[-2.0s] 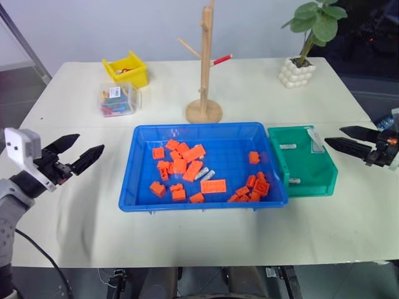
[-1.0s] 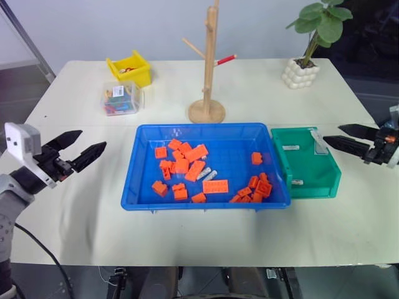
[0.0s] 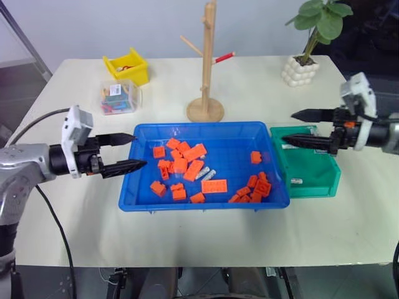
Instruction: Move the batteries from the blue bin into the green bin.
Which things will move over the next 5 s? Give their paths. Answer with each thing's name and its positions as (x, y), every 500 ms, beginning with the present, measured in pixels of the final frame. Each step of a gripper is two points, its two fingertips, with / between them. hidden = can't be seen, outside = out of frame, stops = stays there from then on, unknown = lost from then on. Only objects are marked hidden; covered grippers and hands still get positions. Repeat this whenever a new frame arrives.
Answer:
grey battery: (199, 154) (199, 154) (196, 153) (195, 154) (192, 153) (194, 152) (195, 151) (195, 150) (193, 148) stops
grey battery: (202, 173) (202, 173) (198, 172) (197, 172) (195, 172) (194, 172) stops
grey battery: (209, 176) (209, 176) (204, 175) (203, 175) (201, 175) (200, 175) stops
long orange brick: (195, 153) (195, 153) (190, 152) (190, 152) (186, 151) (180, 147) (175, 144) (169, 153) (169, 173) stops
long orange brick: (214, 186) (214, 186) (210, 185) (209, 185) (207, 184) stops
blue bin: (203, 166) (203, 166) (199, 165) (198, 165) (196, 165) stops
left gripper: (137, 138)/(147, 163) (140, 142)/(151, 166) (140, 135)/(153, 159) (140, 136)/(155, 159) (139, 138)/(155, 159) (139, 137)/(156, 158) (137, 134)/(153, 155) (130, 126)/(148, 146) (125, 122)/(143, 143) (129, 129)/(146, 149) (130, 132)/(146, 152)
right gripper: (291, 116)/(281, 138) (230, 127)/(224, 151) (201, 129)/(199, 154) (189, 135)/(188, 159) (188, 137)/(187, 159) (188, 140)/(185, 154) (185, 139)/(183, 152) (181, 146)/(180, 162) (178, 157)/(180, 185) (197, 136)/(191, 160) (200, 134)/(191, 153)

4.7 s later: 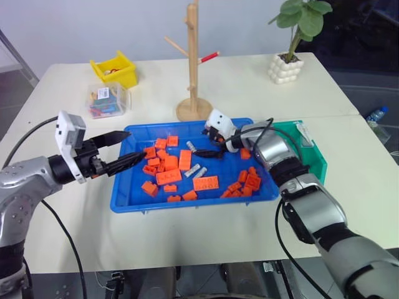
grey battery: (191, 146) (191, 146) (191, 146) (192, 146) (191, 145) (191, 142) (203, 126) (270, 108) (286, 135) (301, 163) hidden
left gripper: (131, 133)/(147, 153) (129, 132)/(146, 151) (128, 131)/(146, 149) (128, 132)/(145, 150) (128, 134)/(145, 153) (129, 133)/(146, 154) (136, 128)/(152, 150) (152, 126)/(163, 148) (151, 128)/(162, 149) (150, 129)/(161, 150) (149, 136)/(160, 158)
right gripper: (202, 132)/(192, 153) (198, 135)/(190, 153) (198, 129)/(188, 147) (201, 128)/(189, 146) (201, 142)/(191, 156) (196, 139)/(190, 147) (209, 124)/(204, 130) (276, 107)/(271, 113) (281, 102)/(268, 116) (286, 97)/(266, 118) (218, 135)/(205, 158)

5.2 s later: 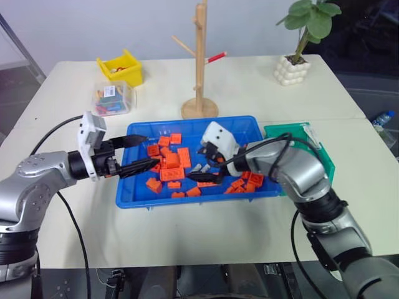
grey battery: (195, 171) (194, 171) (194, 171) (193, 171) (228, 128) (256, 144) (284, 161) (296, 168) hidden hidden hidden
grey battery: (203, 171) (203, 171) (203, 171) hidden (208, 169) (208, 169) (208, 169) (208, 169) (206, 169) (205, 167) (204, 158)
long orange brick: (209, 180) (209, 180) (209, 180) (209, 176) (213, 173) (213, 173) (213, 173) (213, 173) (211, 173) (210, 172) (210, 163)
left gripper: (148, 138)/(160, 161) (148, 139)/(161, 161) (148, 140)/(162, 161) (147, 137)/(161, 158) (152, 133)/(166, 155) (155, 131)/(169, 153) (159, 130)/(171, 151) (159, 130)/(171, 151) (154, 132)/(168, 153) stops
right gripper: (197, 152)/(186, 176) (196, 159)/(186, 180) (195, 165)/(186, 183) (193, 168)/(186, 176) (229, 123)/(221, 133) (244, 114)/(233, 132) (259, 106)/(245, 130) (239, 128)/(232, 156) (213, 155)/(212, 182) (213, 159)/(212, 183) (218, 157)/(217, 170)

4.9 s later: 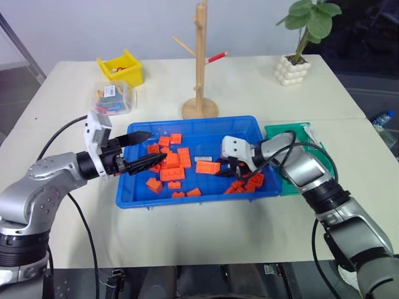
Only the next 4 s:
grey battery: (203, 159) (205, 151) (205, 146) (205, 145) (204, 146) (205, 141) (226, 135) (268, 150) (300, 161)
long orange brick: (208, 168) (217, 146) (222, 136) (221, 135) hidden (219, 135) stops
left gripper: (153, 134)/(167, 155) (152, 134)/(167, 155) (150, 135)/(165, 155) (147, 135)/(162, 156) (144, 136)/(159, 160) (150, 131)/(165, 154) (163, 127)/(177, 147) (174, 125)/(185, 148) (178, 120)/(190, 142)
right gripper: (216, 161)/(214, 174) (228, 142)/(225, 153) (225, 133)/(220, 146) (210, 130)/(202, 150) (201, 136)/(195, 155) (202, 136)/(198, 148) (225, 126)/(218, 136) (267, 129)/(253, 144) (302, 120)/(282, 140)

